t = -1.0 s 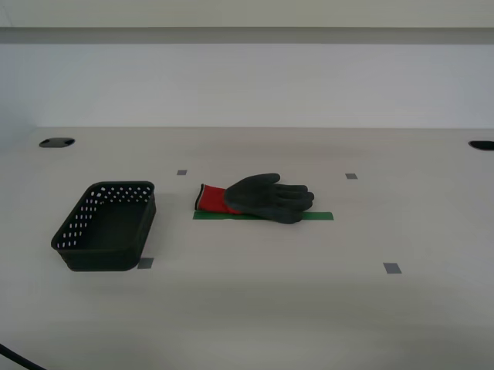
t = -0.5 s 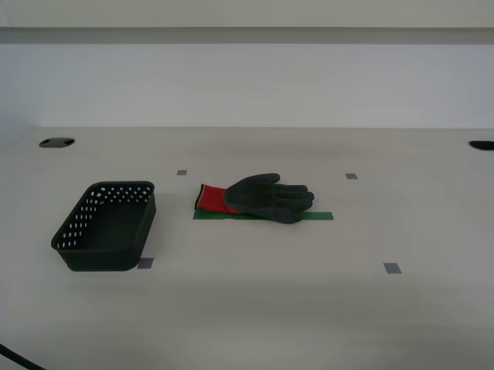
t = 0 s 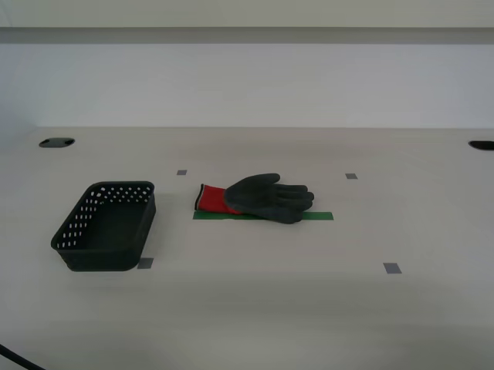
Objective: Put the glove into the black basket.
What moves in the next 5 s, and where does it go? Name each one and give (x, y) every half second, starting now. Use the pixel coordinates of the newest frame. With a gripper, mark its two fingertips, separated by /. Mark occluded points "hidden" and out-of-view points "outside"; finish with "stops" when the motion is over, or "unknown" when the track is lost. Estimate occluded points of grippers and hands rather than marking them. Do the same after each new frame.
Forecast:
robot's left gripper: outside outside (73, 20)/(73, 20) (129, 37)/(129, 37) (158, 77)/(158, 77) (184, 99)/(184, 99) (206, 142)/(206, 142) (207, 174)/(207, 174) (209, 192)/(209, 192) (193, 183)/(209, 190) (196, 193)/(211, 198)

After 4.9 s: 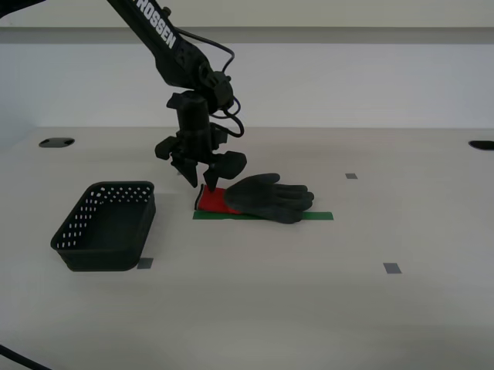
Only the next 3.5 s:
black and red work glove: (257, 199) (256, 199) (255, 200) (219, 138) (164, 108) (86, 77) (107, 180) (121, 203)
robot's left gripper: (197, 189)/(211, 194) (203, 199)/(216, 202) (205, 198)/(205, 198) (201, 91)/(201, 91) (162, 48)/(162, 48) (56, 2)/(56, 2) (82, 135)/(82, 135) (93, 191)/(94, 191)

